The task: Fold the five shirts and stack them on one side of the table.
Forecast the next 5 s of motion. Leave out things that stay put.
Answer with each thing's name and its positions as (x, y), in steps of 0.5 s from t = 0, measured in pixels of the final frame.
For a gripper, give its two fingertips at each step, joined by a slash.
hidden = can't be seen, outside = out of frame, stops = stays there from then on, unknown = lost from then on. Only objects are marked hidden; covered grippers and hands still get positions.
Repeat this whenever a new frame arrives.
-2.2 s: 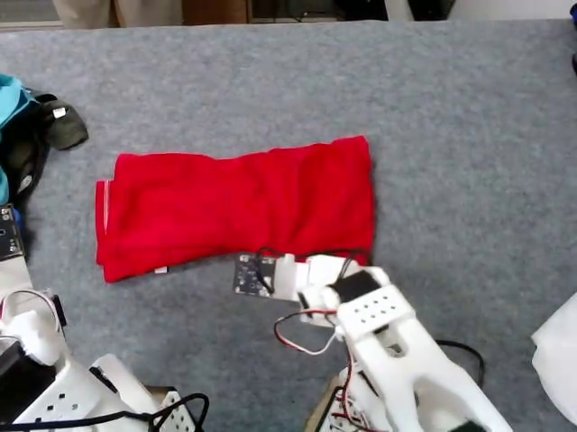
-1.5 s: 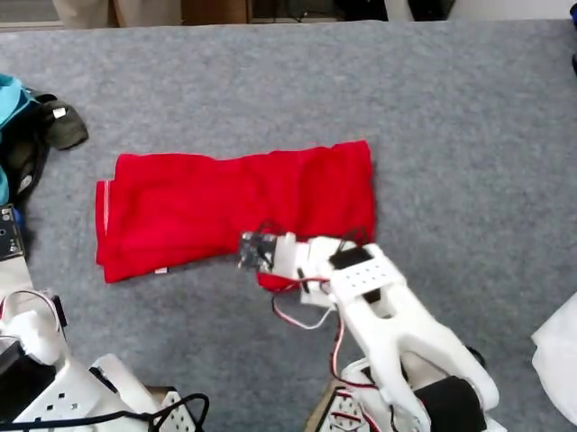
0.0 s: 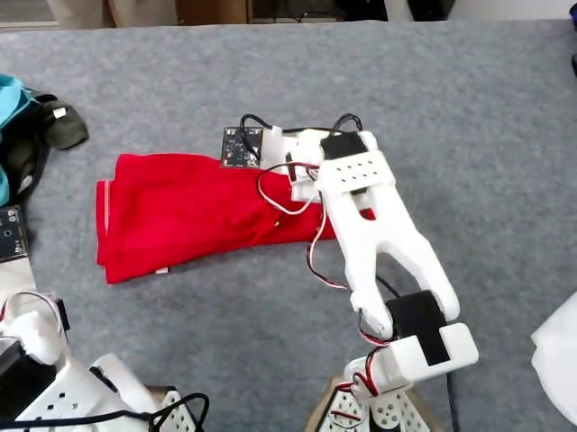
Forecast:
red shirt: (230, 205) (230, 205) (230, 205) (230, 205) (230, 205) (230, 205) (230, 205) (230, 205) (225, 208) (185, 208) (168, 206)
left gripper: (59, 307)/(53, 300) (59, 307)/(53, 300) (59, 307)/(53, 300) (59, 307)/(53, 300) (45, 293)/(38, 279) (65, 242)/(55, 219) (111, 227)/(101, 191) (120, 222)/(110, 196) (108, 212)/(105, 200) (61, 205)/(57, 194) (57, 192)/(54, 181)
right gripper: (308, 187)/(307, 177) (304, 203)/(296, 189) (280, 211)/(269, 198) (272, 190)/(260, 178) (270, 165)/(258, 153) (316, 147)/(304, 136) (327, 142)/(316, 131) (327, 142)/(316, 131) (327, 142)/(316, 131) (339, 139)/(328, 127) (374, 132)/(365, 120)

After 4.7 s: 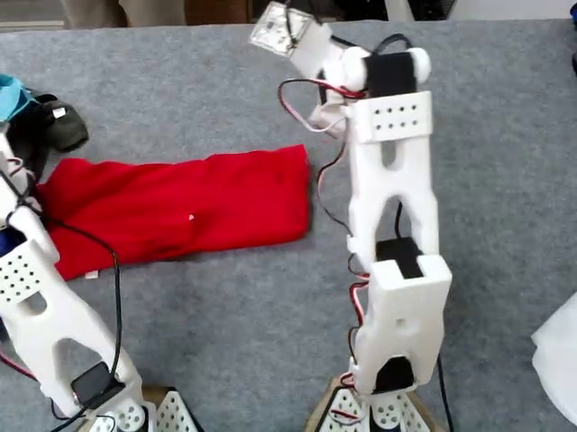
red shirt: (170, 208) (168, 205) (197, 201) (227, 197) (235, 194) (239, 195) (242, 197) (244, 200) stops
left gripper: (41, 203)/(38, 192) (67, 185)/(65, 175) (160, 181)/(160, 171) (253, 177)/(254, 168) (287, 179)/(288, 170) (298, 184)/(299, 175) (303, 186)/(305, 176) (304, 183)/(306, 171) (261, 167)/(262, 153) (240, 164)/(238, 149) (261, 188)/(258, 169)
right gripper: (343, 138)/(333, 126) (395, 129)/(386, 116) (443, 140)/(437, 126) (492, 151)/(487, 137) (478, 147)/(474, 132) (469, 146)/(465, 132) stops

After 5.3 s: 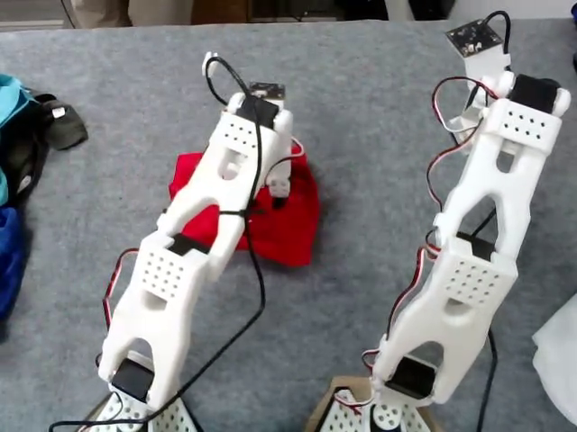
left gripper: (278, 207)/(275, 185) (284, 226)/(289, 209) (288, 261)/(300, 240) (254, 230)/(261, 212) (197, 173)/(198, 157) (167, 200)/(170, 178) (164, 207)/(169, 185) (171, 208)/(178, 186) (139, 195)/(143, 175) (138, 203)/(140, 184) (164, 227)/(166, 208)
right gripper: (467, 147)/(463, 132) (467, 147)/(463, 132) (467, 147)/(463, 132) (454, 144)/(450, 130) (393, 152)/(387, 138) (288, 180)/(279, 166) (282, 174)/(273, 162) (292, 149)/(284, 139) (320, 188)/(310, 174) (326, 199)/(319, 182) (315, 180)/(312, 163)

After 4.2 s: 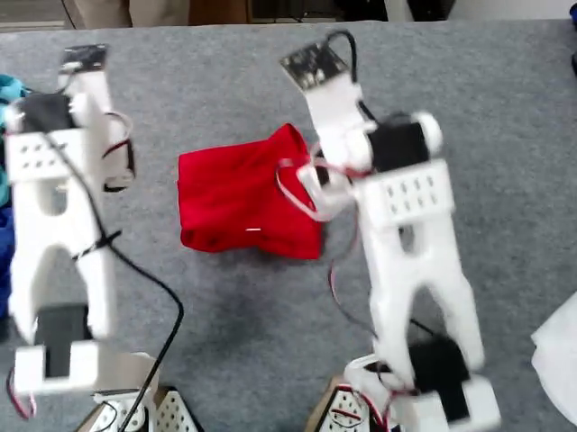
left gripper: (123, 189)/(124, 169) (149, 213)/(150, 194) (174, 236)/(176, 218) (191, 231)/(194, 213) (196, 230)/(201, 213) (201, 241)/(205, 224) (198, 228)/(202, 212) (191, 202)/(193, 186) (184, 175)/(184, 159) (192, 178)/(194, 162) (200, 181)/(204, 164)
right gripper: (333, 211)/(323, 194) (322, 191)/(316, 175) (311, 172)/(309, 155) (292, 155)/(292, 139) (277, 166)/(277, 150) (283, 170)/(283, 154) (288, 170)/(288, 154) (285, 179)/(285, 162) (282, 187)/(282, 169) (299, 212)/(298, 193) (316, 237)/(313, 216)

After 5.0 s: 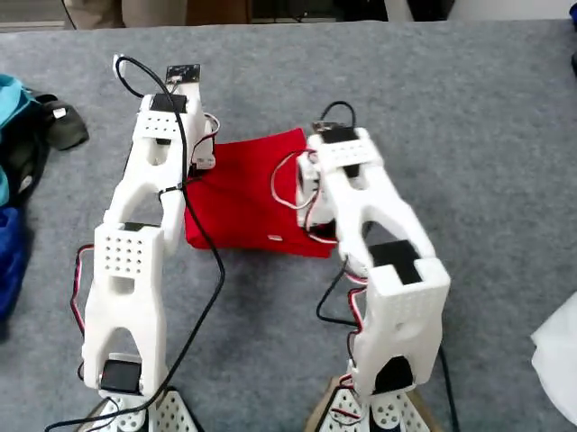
red shirt: (256, 194) (255, 195) (254, 195) (253, 195) (253, 195) (253, 195) (253, 195) (253, 194) (254, 190) (261, 178) (266, 170)
grey felt mat: (288, 225) (288, 225) (288, 225) (288, 225) (288, 225) (288, 225) (288, 225) (288, 225) (288, 224) (288, 216) (288, 210)
left gripper: (200, 181)/(204, 164) (179, 157)/(182, 140) (158, 133)/(159, 117) (136, 188)/(135, 167) (108, 242)/(105, 219) (96, 250)/(92, 227) (94, 251)/(89, 228) (84, 254)/(79, 231) stops
right gripper: (316, 237)/(313, 216) (308, 236)/(306, 216) (300, 234)/(300, 216) (295, 235)/(298, 217) (290, 235)/(296, 217) (272, 238)/(281, 222) (252, 244)/(263, 229) (256, 243)/(268, 228) (266, 227)/(272, 219) (281, 216)/(287, 208) (290, 205)/(296, 198)

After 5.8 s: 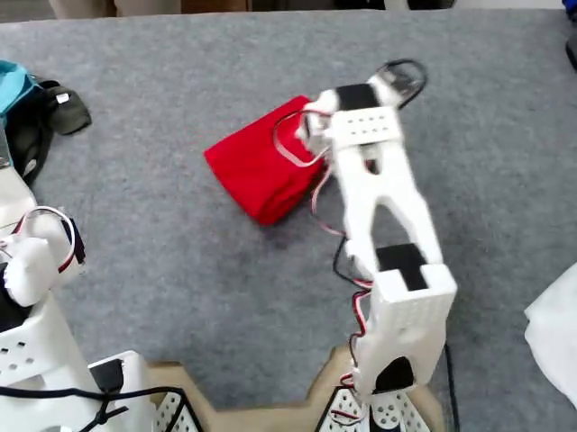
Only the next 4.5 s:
red shirt: (281, 158) (437, 156) (575, 247) (575, 289) (575, 303) (575, 318) (575, 330) stops
left gripper: (82, 257)/(77, 235) (78, 257)/(72, 233) (78, 257)/(72, 233) (78, 257)/(72, 233) (78, 257)/(72, 234) (78, 257)/(72, 234) (78, 258)/(72, 235) (51, 266)/(43, 243) outside (87, 252)/(81, 232)
right gripper: (318, 157)/(324, 149) (476, 149)/(481, 144) (575, 266)/(575, 260) outside outside outside outside (550, 283)/(555, 270) (445, 258)/(450, 242) (382, 247)/(386, 230)

